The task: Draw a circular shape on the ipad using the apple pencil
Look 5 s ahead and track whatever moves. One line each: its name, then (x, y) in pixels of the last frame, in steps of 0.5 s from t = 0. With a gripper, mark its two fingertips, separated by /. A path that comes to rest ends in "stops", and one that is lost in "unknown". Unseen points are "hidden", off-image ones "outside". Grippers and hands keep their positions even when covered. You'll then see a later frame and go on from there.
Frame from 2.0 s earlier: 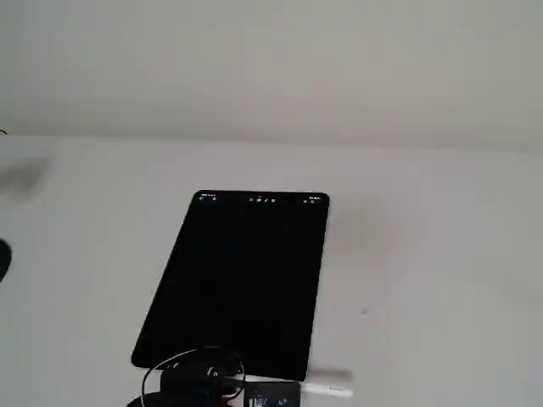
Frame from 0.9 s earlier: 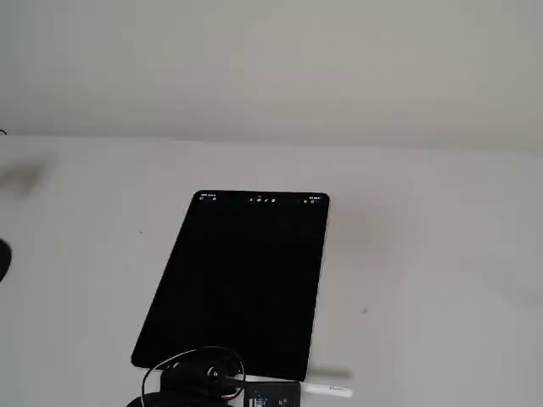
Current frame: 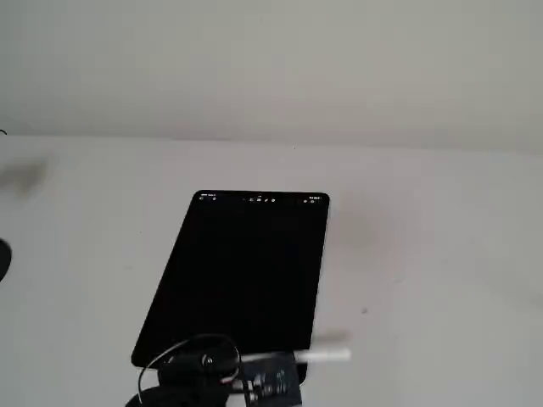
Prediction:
white apple pencil: (261, 358) (224, 282) (223, 241) (243, 217) (245, 211) (234, 211) (217, 221) (231, 224) (237, 218) (234, 212) (231, 211)
black robot gripper: (218, 351)/(222, 359) (195, 299)/(204, 306) (211, 263)/(222, 265) (234, 239)/(246, 241) (238, 235)/(249, 236) (229, 236)/(241, 236) (215, 249)/(227, 248) (229, 254)/(241, 252) (237, 248)/(249, 246) (236, 243)/(248, 240) (233, 242)/(245, 239)

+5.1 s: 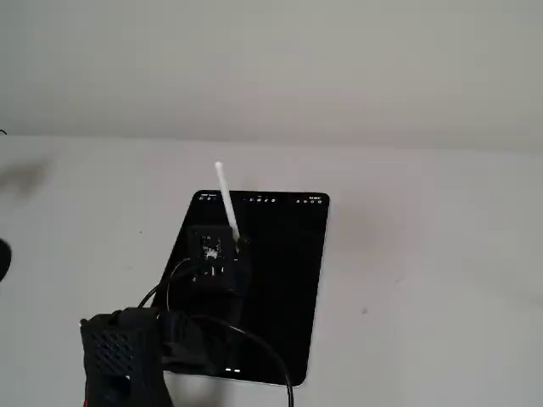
white apple pencil: (230, 211) (244, 209) (261, 208) (256, 253) (255, 301) (264, 350) (263, 373) stops
black robot gripper: (232, 242)/(244, 239) (230, 226)/(241, 231) (224, 203)/(231, 211) (204, 244)/(211, 254) (194, 287)/(200, 297) (220, 332)/(224, 341) (221, 357)/(225, 365) (223, 358)/(227, 366) stops

